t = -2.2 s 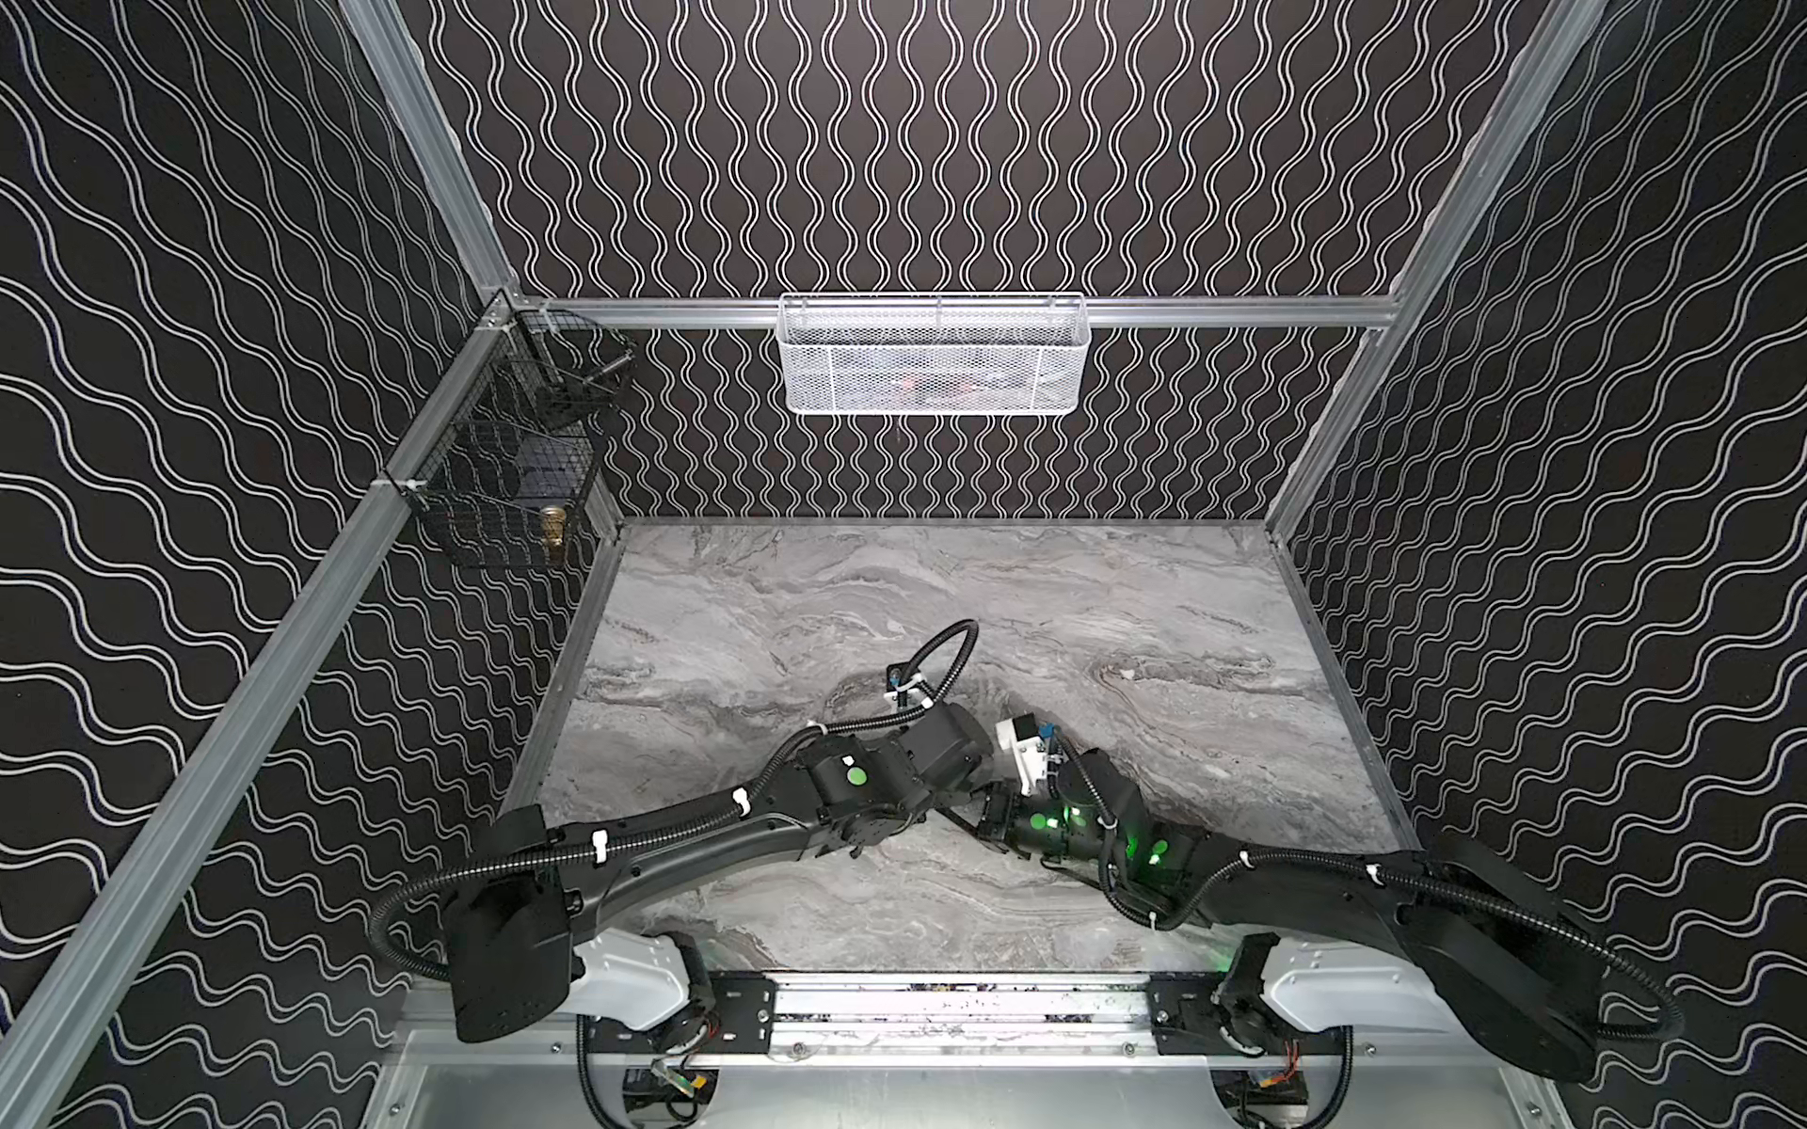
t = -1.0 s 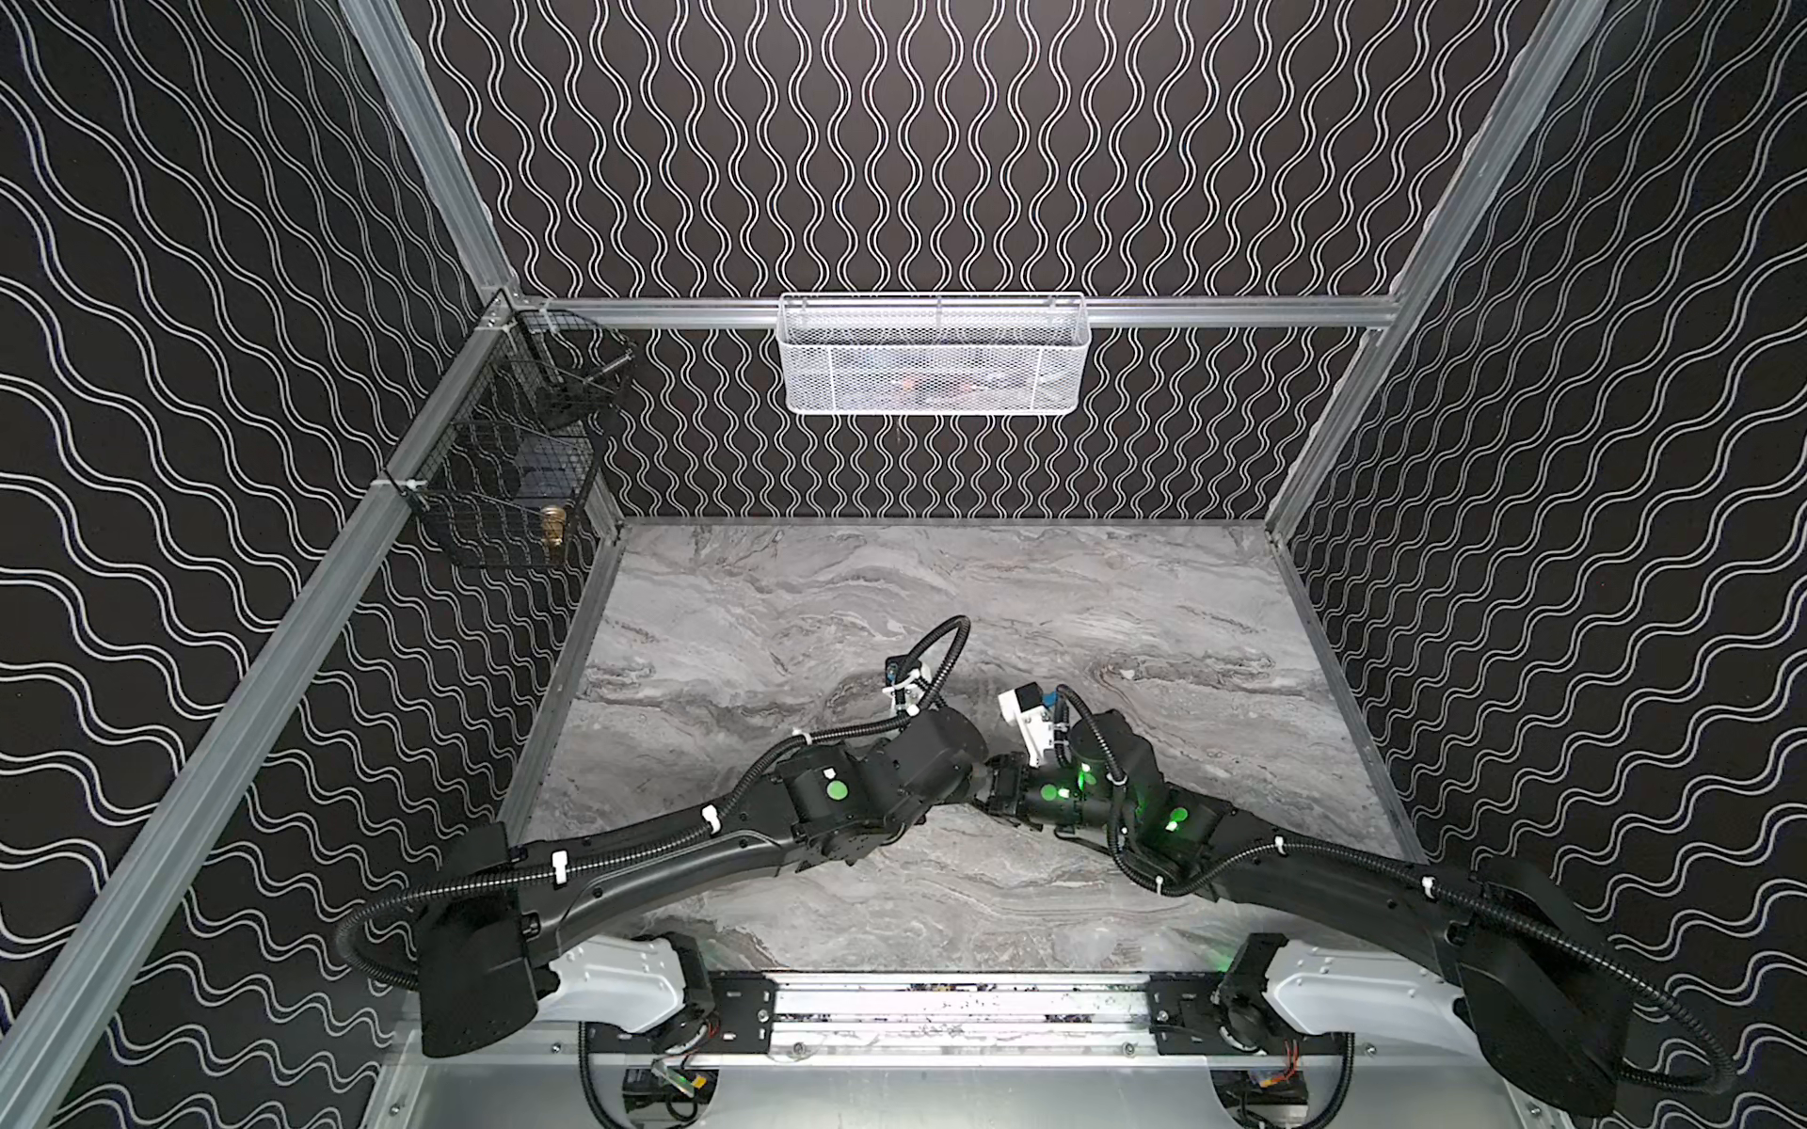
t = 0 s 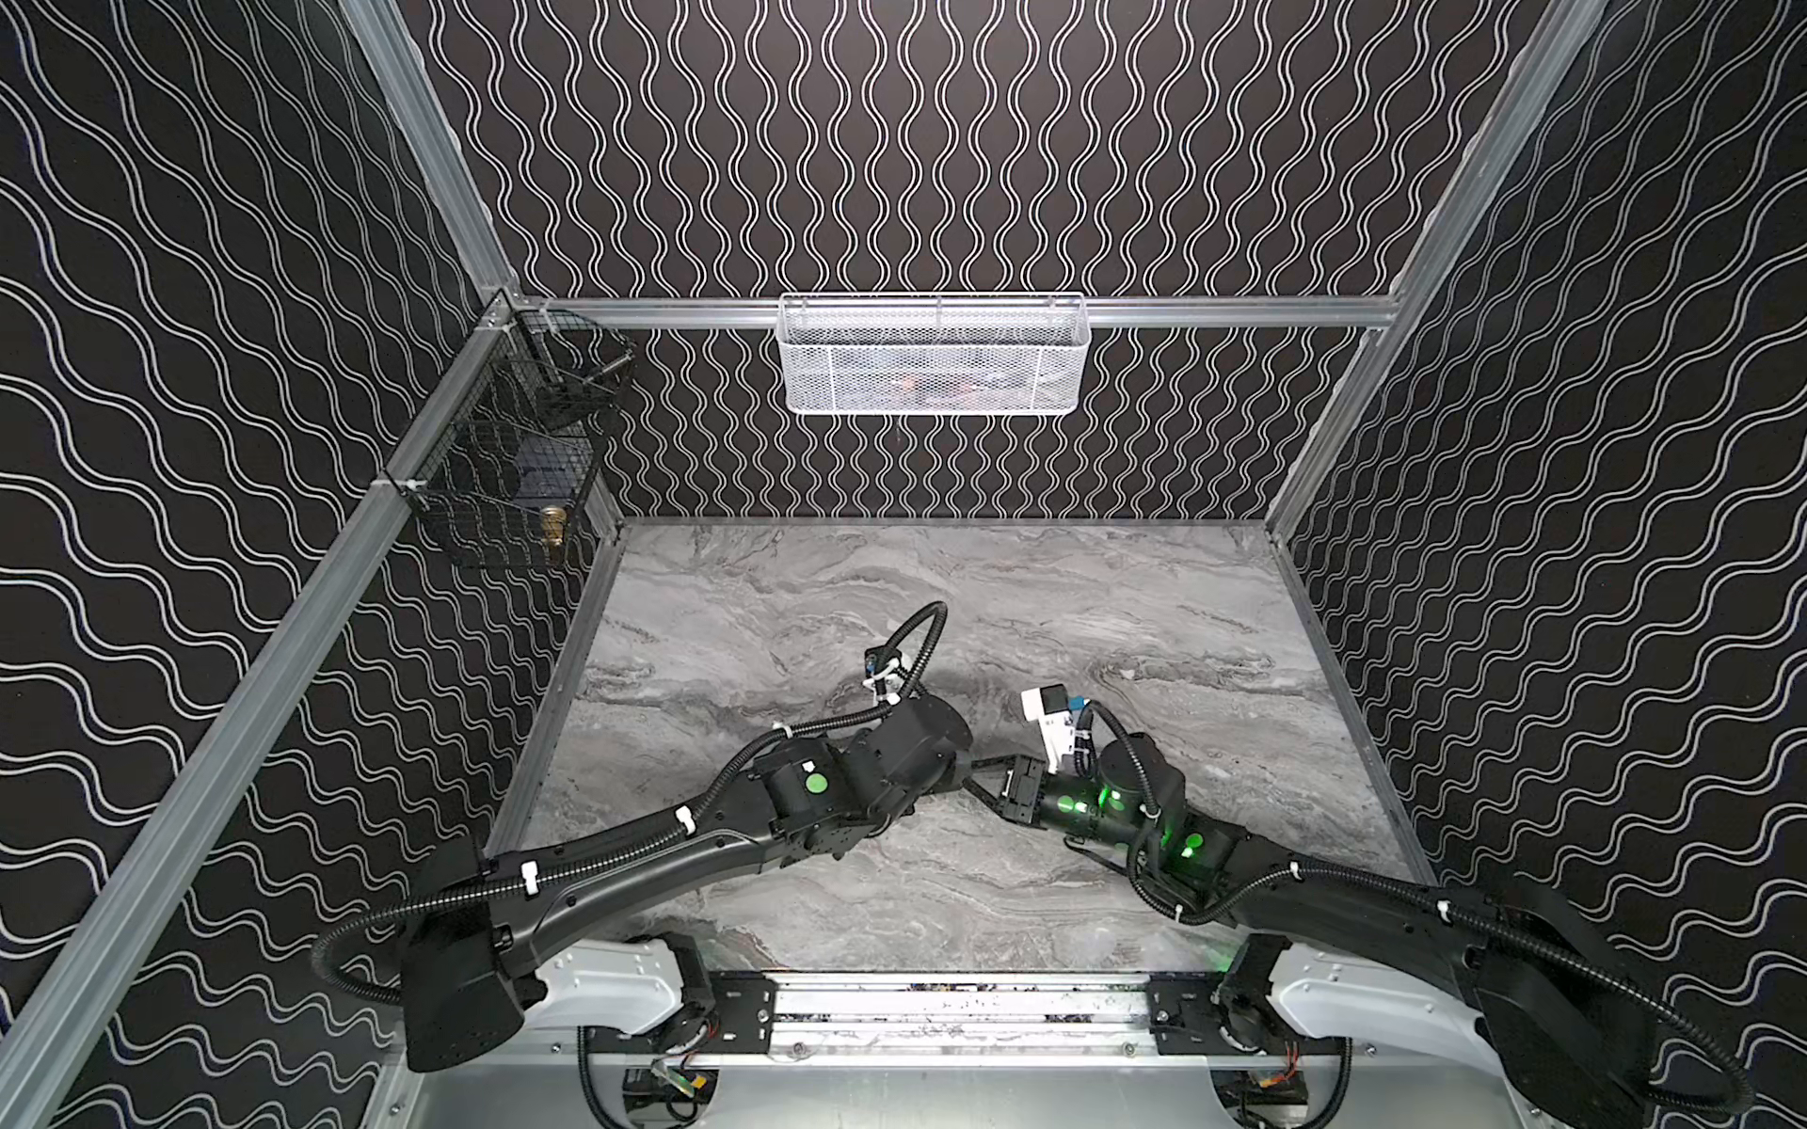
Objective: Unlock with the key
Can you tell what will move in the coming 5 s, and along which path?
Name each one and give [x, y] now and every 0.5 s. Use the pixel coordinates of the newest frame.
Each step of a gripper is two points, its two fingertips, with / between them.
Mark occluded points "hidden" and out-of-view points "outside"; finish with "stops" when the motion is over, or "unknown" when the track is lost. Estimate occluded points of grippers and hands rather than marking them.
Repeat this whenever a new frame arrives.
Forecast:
robot's right gripper: [953, 771]/[958, 772] [944, 764]/[949, 766] [940, 766]/[941, 766] [945, 760]/[945, 760] [947, 761]/[951, 761] [948, 756]/[952, 757] [942, 758]/[944, 759] [948, 759]/[949, 759] [958, 751]/[958, 751] [962, 745]/[963, 745] [973, 746]/[984, 741]

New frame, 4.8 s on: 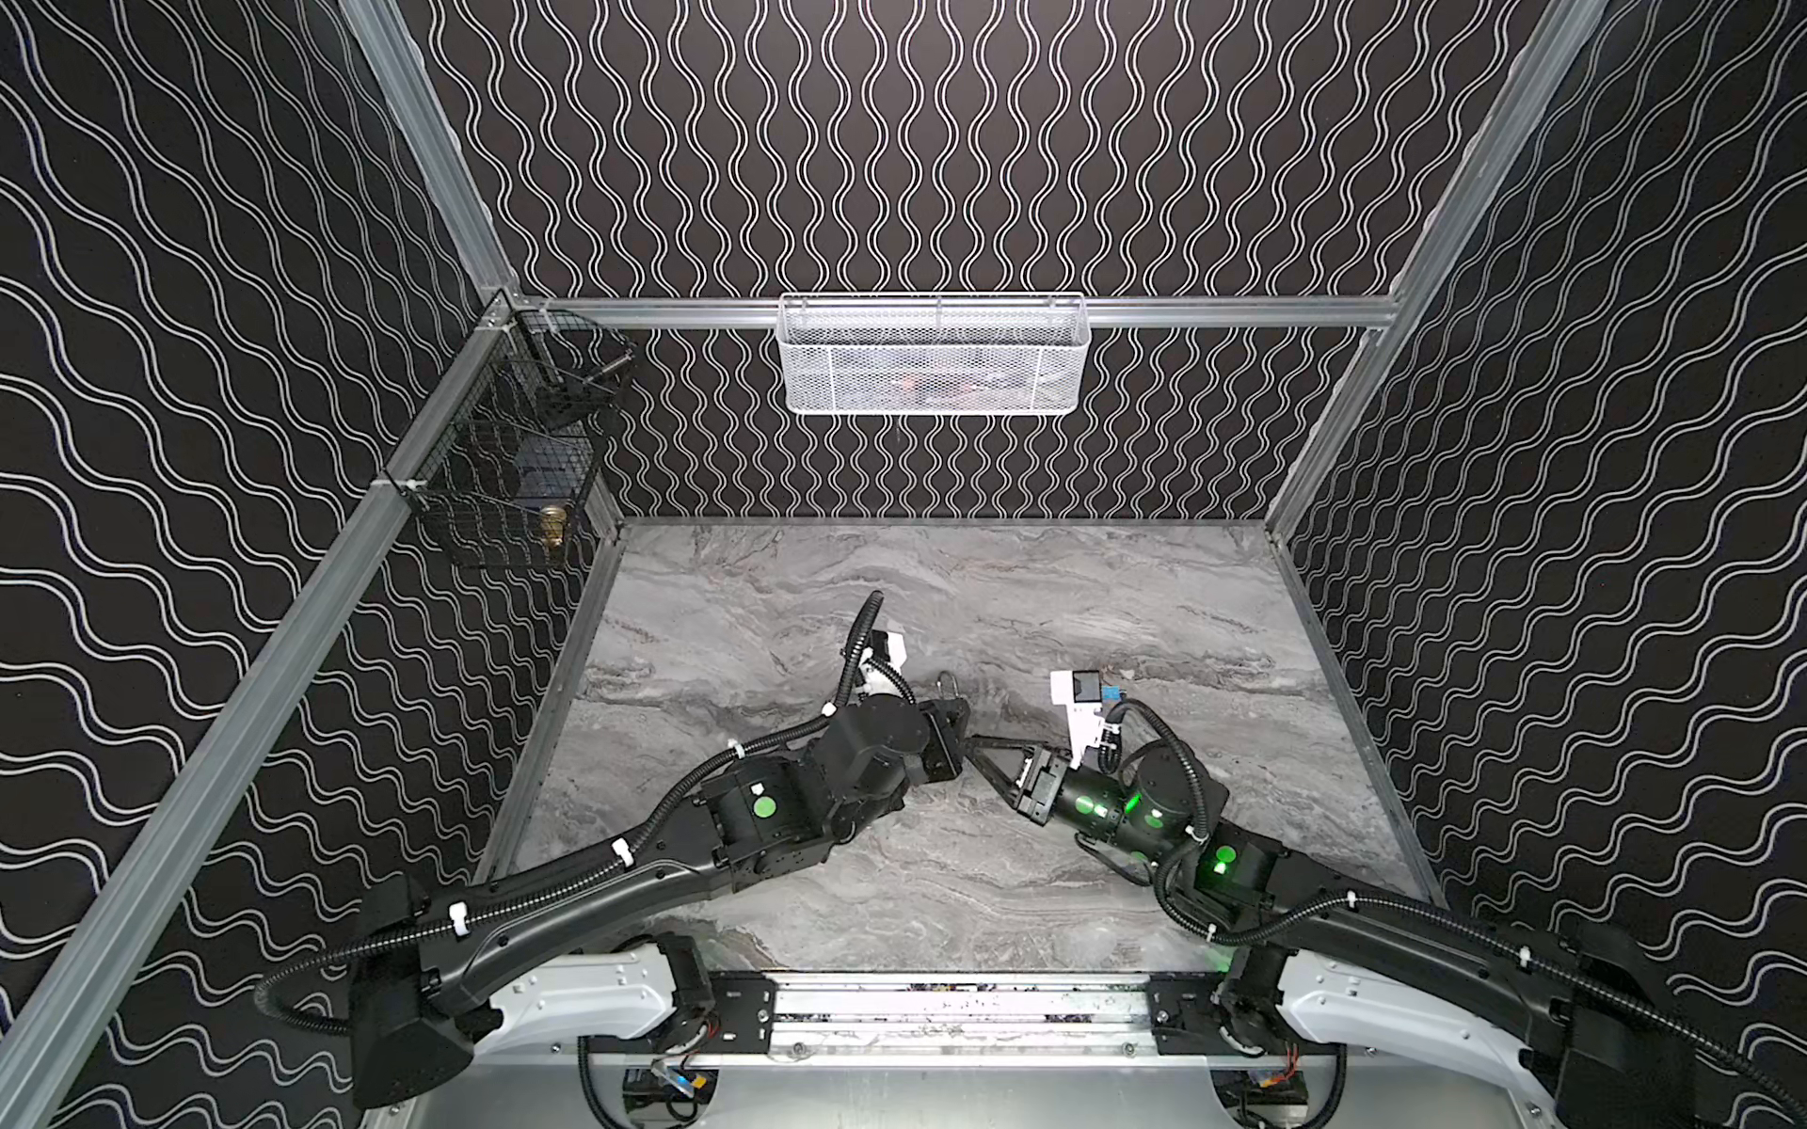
robot's left gripper: [943, 712]/[964, 707] [916, 734]/[937, 741] [925, 748]/[944, 764] [928, 748]/[947, 764] [927, 748]/[946, 763] [930, 746]/[949, 761] [924, 744]/[943, 759] [928, 737]/[948, 752] [959, 729]/[981, 735] [963, 770]/[985, 772] [959, 787]/[980, 789]
robot's right gripper: [964, 744]/[970, 743] [980, 724]/[1010, 718] [955, 724]/[1006, 713] [944, 712]/[998, 698] [944, 711]/[999, 694] [936, 717]/[989, 698] [955, 721]/[1006, 704] [982, 723]/[1036, 706] [1063, 721]/[1121, 727] [1087, 736]/[1141, 751] [1086, 735]/[1138, 752]

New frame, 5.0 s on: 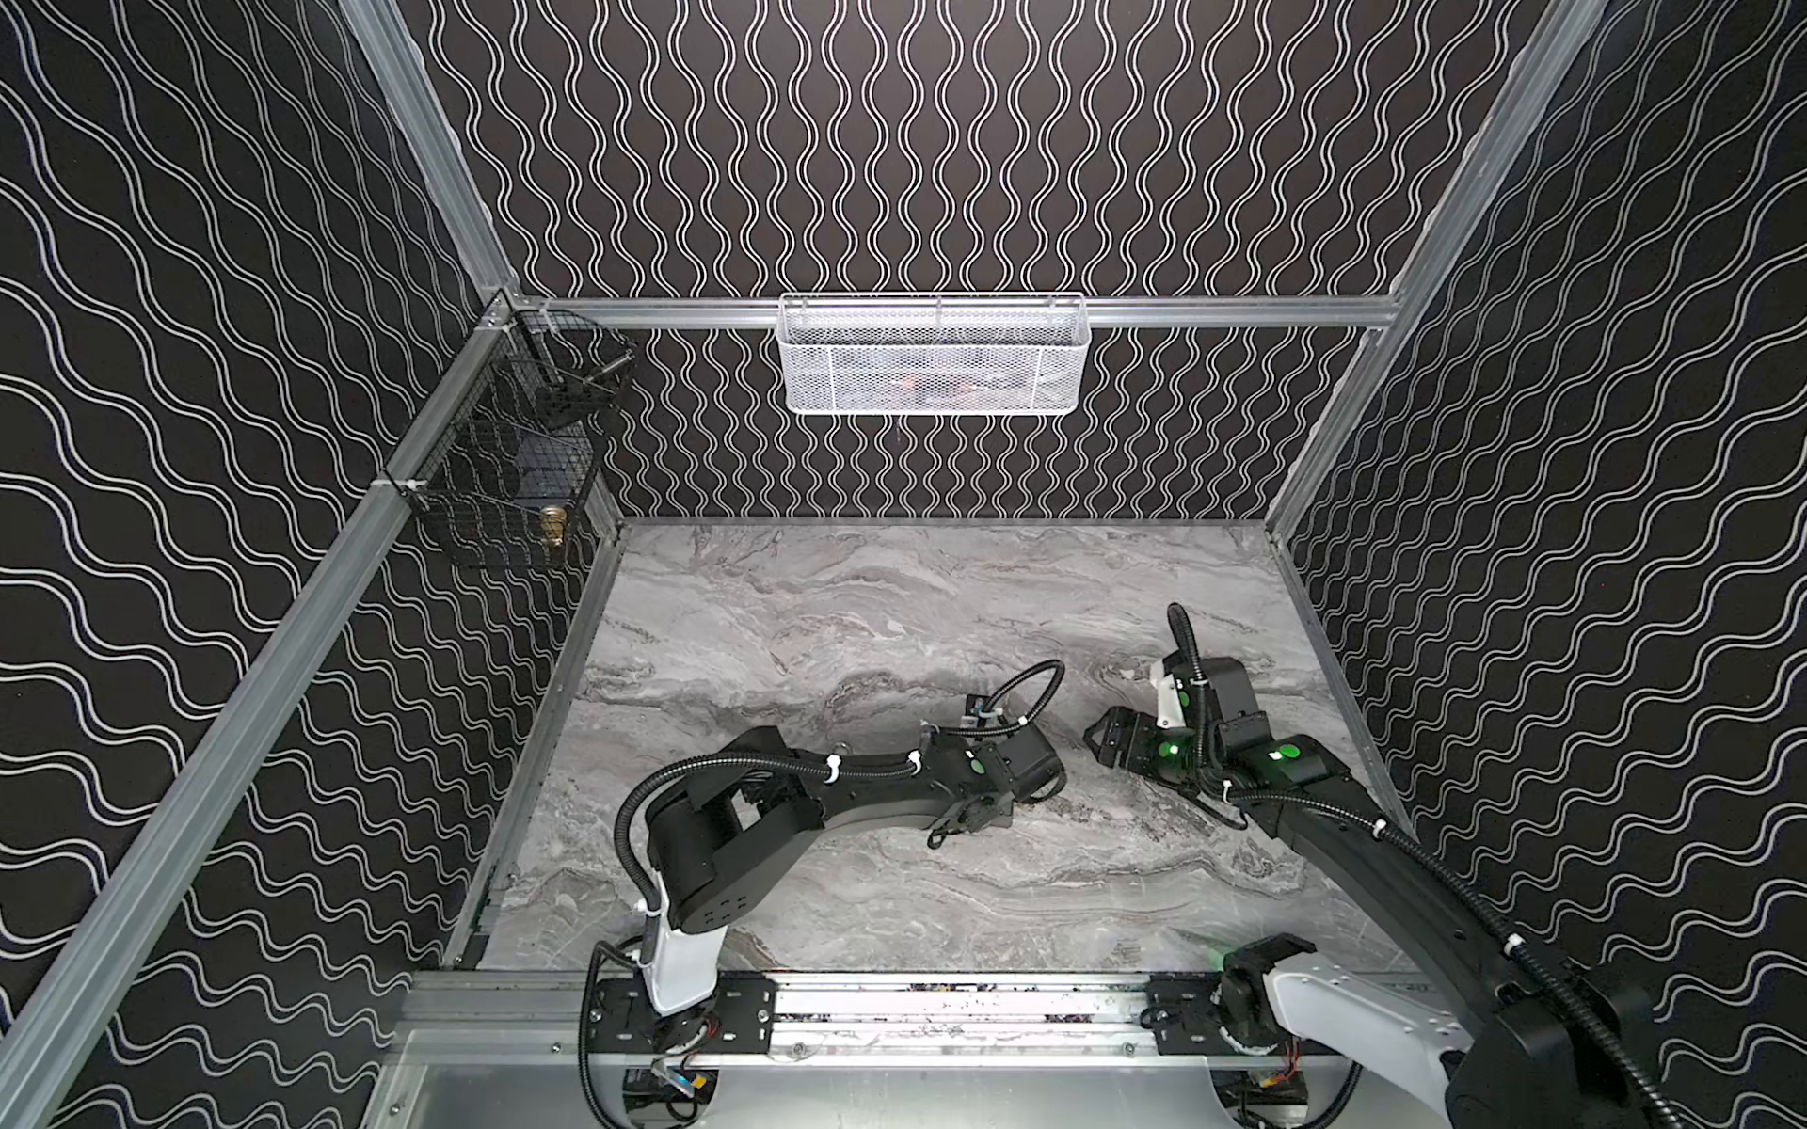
robot's left gripper: [959, 787]/[980, 789] [952, 794]/[977, 796] [942, 797]/[996, 799] [942, 803]/[1013, 805] [937, 807]/[1006, 812] [934, 823]/[1003, 832] [939, 835]/[1008, 837] [942, 839]/[1003, 842] [941, 839]/[1002, 844] [926, 814]/[994, 820] [696, 713]/[768, 687]
robot's right gripper: [1086, 735]/[1138, 752] [1084, 734]/[1136, 751] [1086, 729]/[1138, 746] [1087, 727]/[1138, 745] [1085, 727]/[1135, 744] [1063, 745]/[1105, 759] [1008, 780]/[1025, 784] [971, 799]/[978, 800] [972, 823]/[979, 824] [968, 801]/[981, 803] [1122, 659]/[1183, 681]

